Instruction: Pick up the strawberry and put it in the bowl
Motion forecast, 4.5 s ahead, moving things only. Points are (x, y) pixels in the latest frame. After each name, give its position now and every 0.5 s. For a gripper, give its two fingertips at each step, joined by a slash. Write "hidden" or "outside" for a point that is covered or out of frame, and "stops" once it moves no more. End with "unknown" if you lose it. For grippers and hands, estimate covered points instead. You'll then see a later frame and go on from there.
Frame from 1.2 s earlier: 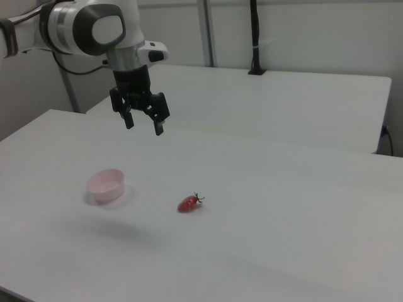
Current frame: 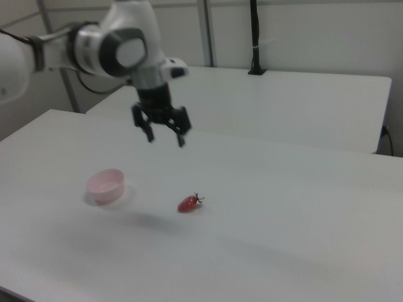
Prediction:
red strawberry: (189, 203) (189, 203) (188, 204) (186, 202) (165, 192) (122, 171) (96, 161) (101, 170) (105, 179) (108, 184)
gripper: (182, 145)/(154, 141) (208, 189)/(183, 185) (200, 204)/(182, 195) (193, 206)/(185, 201) (193, 195)/(186, 191) (142, 155)/(134, 151) (105, 172)/(96, 169) (119, 173)/(101, 168) (139, 139)/(115, 135) unknown

